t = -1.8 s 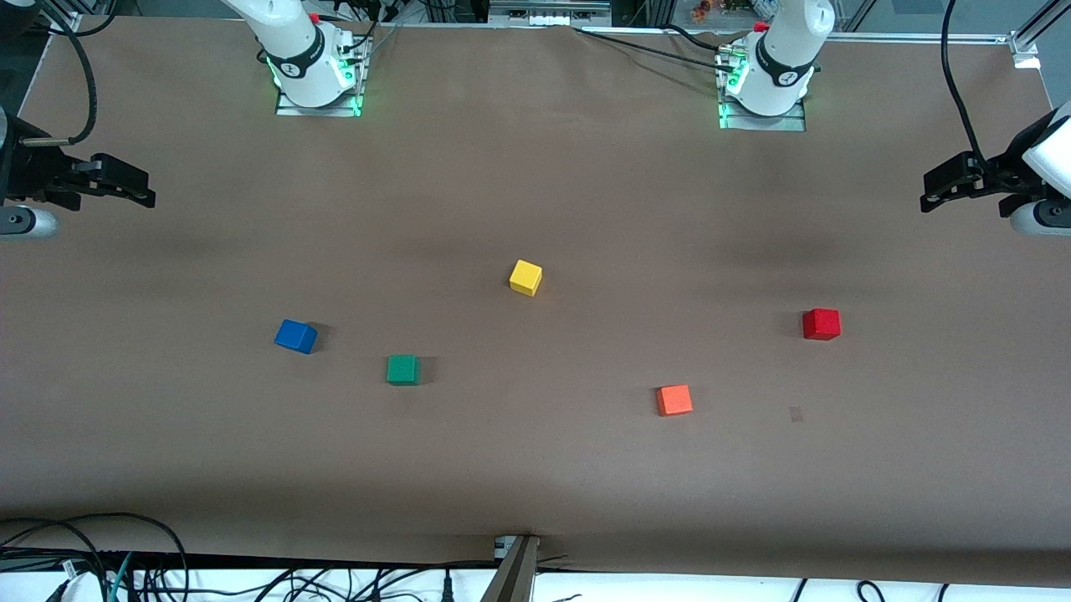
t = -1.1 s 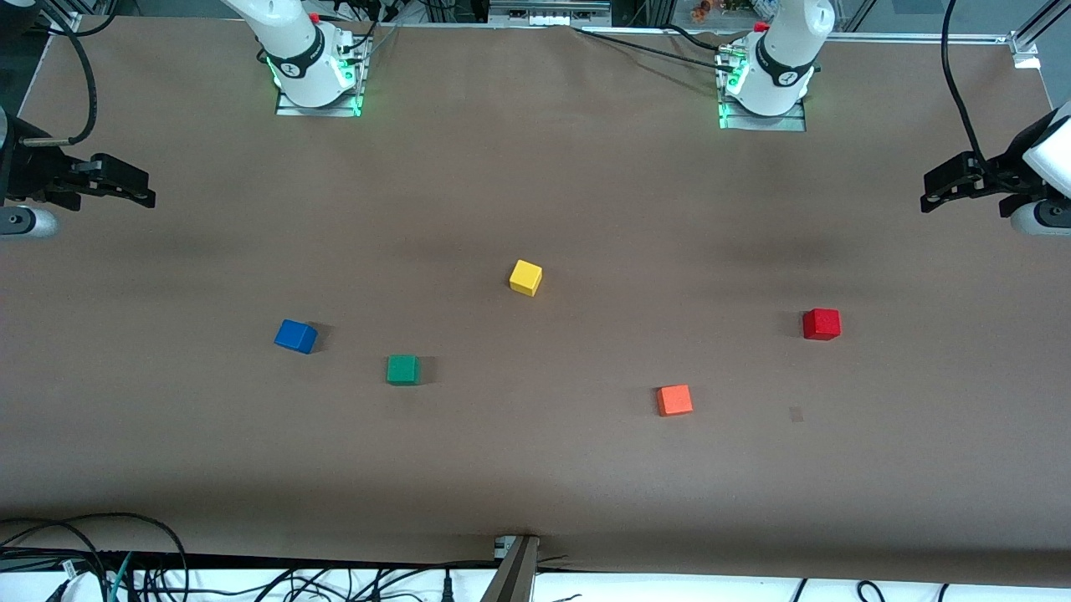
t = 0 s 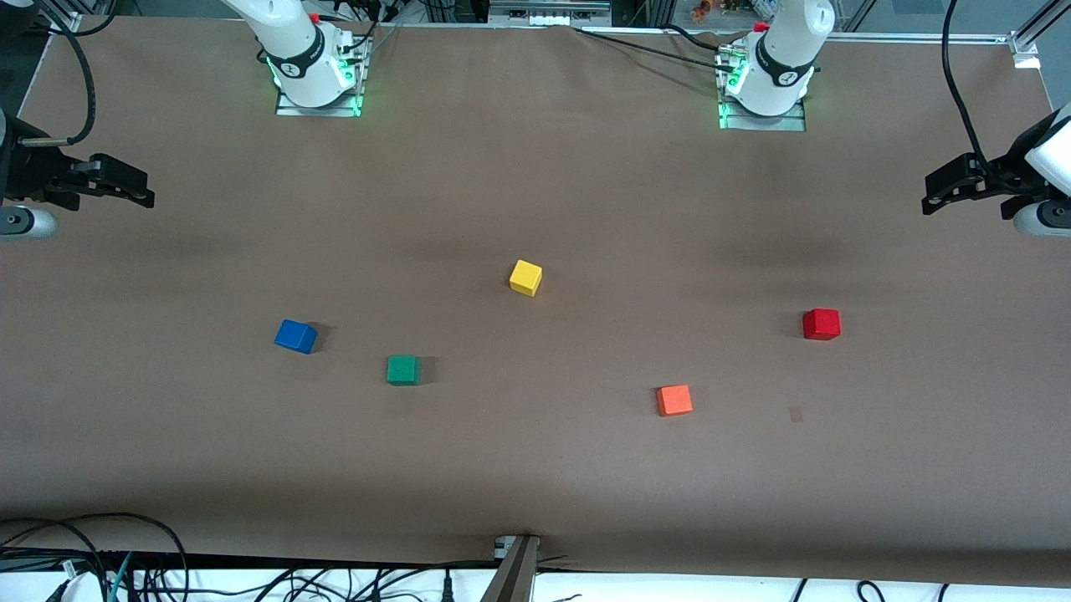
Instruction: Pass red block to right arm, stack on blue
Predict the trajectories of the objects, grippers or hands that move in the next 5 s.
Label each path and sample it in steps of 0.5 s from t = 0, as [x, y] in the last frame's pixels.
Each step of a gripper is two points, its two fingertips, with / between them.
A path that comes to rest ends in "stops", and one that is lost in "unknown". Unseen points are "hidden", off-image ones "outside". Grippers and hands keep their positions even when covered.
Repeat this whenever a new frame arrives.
robot's left gripper: [927, 207]/[1000, 211] [928, 207]/[1001, 211] [929, 207]/[1001, 211] [929, 207]/[1001, 211] [926, 205]/[998, 209] [925, 209]/[994, 210] [889, 244]/[948, 244] [849, 275]/[901, 276] [825, 295]/[871, 295] [814, 306]/[859, 307] [807, 318]/[851, 319]
robot's right gripper: [81, 204]/[149, 201] [81, 204]/[149, 201] [82, 205]/[150, 203] [82, 206]/[149, 204] [81, 206]/[149, 204] [80, 206]/[148, 205] [80, 207]/[147, 205] [80, 207]/[147, 205] [80, 207]/[147, 205] [88, 219]/[154, 217] [102, 232]/[167, 230]

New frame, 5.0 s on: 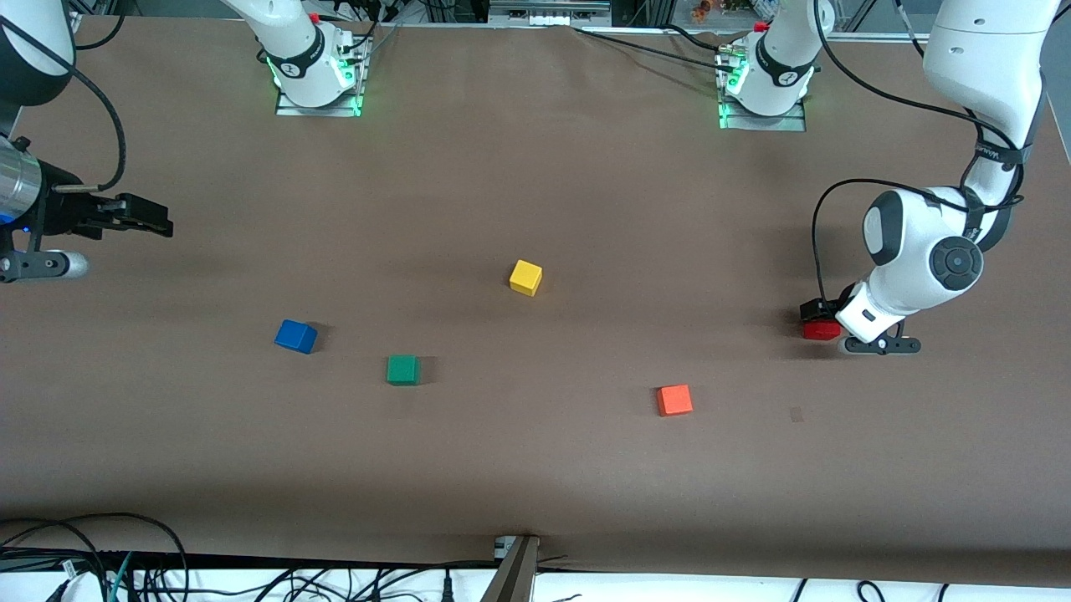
red block: [822, 324] [822, 324] [825, 329] [820, 333] [814, 337] [765, 330] [712, 322] [659, 313] [642, 309] [631, 309] [626, 310]
robot's left gripper: [806, 318]/[850, 319] [806, 321]/[845, 322] [814, 326]/[839, 328] [826, 331]/[852, 340] [809, 327]/[833, 344] [769, 318]/[783, 343] [724, 322]/[729, 353] [664, 297]/[664, 332] [650, 292]/[649, 327] [631, 289]/[629, 325] [631, 293]/[629, 328]
robot's right gripper: [103, 232]/[167, 230] [128, 243]/[189, 240] [184, 252]/[236, 246] [266, 273]/[300, 266] [336, 289]/[356, 286] [444, 298]/[460, 300] [533, 287]/[545, 297] [565, 285]/[578, 297] [577, 286]/[591, 297] [593, 283]/[608, 292] [594, 289]/[608, 297]

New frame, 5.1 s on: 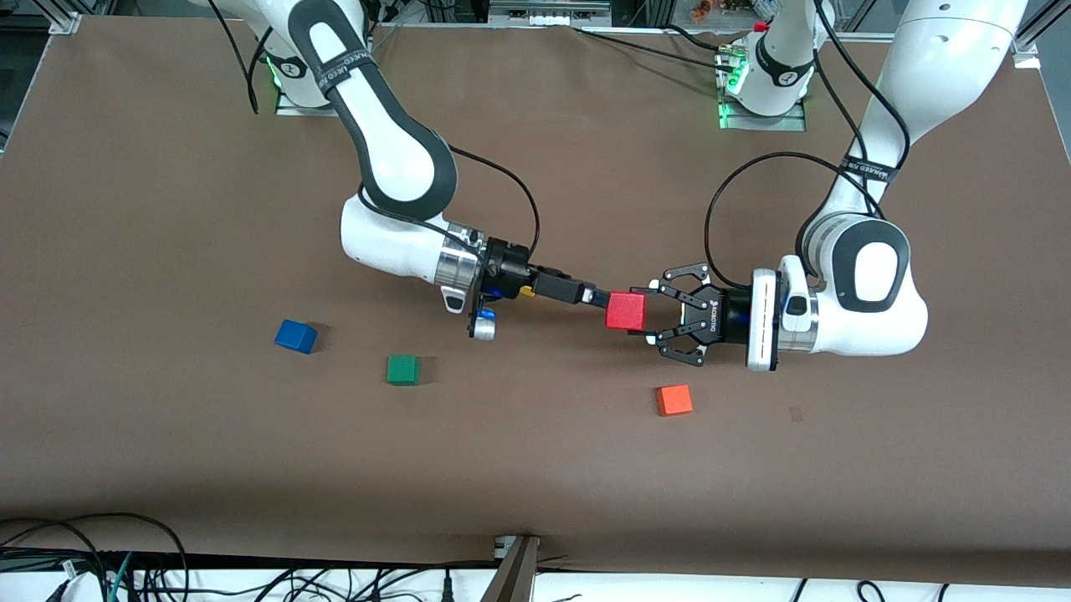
red block: [626, 311] [615, 305] [613, 306] [547, 330] [479, 354] [346, 344] [267, 332] [266, 330] [278, 333] stops
robot's left gripper: [630, 293]/[629, 329] [620, 287]/[617, 324] [618, 288]/[615, 324] [623, 281]/[620, 333] [655, 289]/[653, 352] [738, 293]/[746, 351] [831, 283]/[861, 332] [883, 221]/[943, 254] [895, 209]/[965, 227] [924, 212]/[999, 219] [921, 210]/[997, 216]
robot's right gripper: [595, 292]/[609, 300] [600, 303]/[613, 311] [613, 307]/[622, 312] [605, 315]/[614, 320] [483, 363]/[503, 362] [304, 347]/[333, 344] [237, 337]/[267, 336] [259, 333]/[289, 332] [256, 337]/[286, 336] [268, 336]/[297, 335] [267, 336]/[297, 336]

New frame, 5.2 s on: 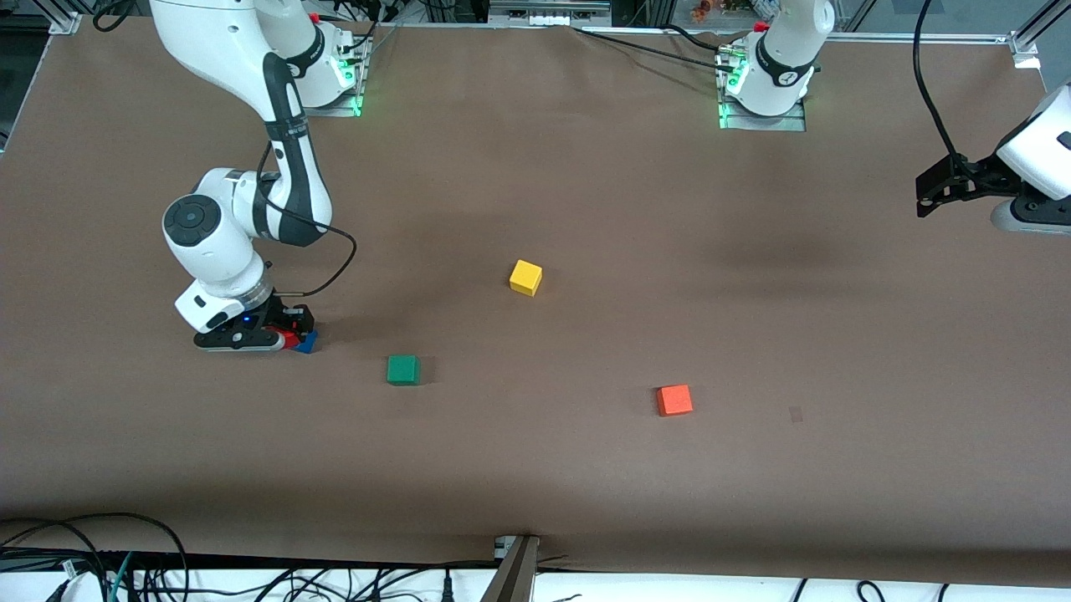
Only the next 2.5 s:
robot's left gripper: [922, 210]/[998, 215] [937, 197]/[1014, 200] [927, 200]/[1002, 204] [929, 195]/[1004, 200] [921, 195]/[994, 200] [918, 194]/[989, 201]
robot's right gripper: [258, 339]/[299, 338] [232, 335]/[283, 334] [184, 292]/[242, 288] [166, 253]/[227, 251] [83, 176]/[148, 173] [80, 164]/[148, 162]

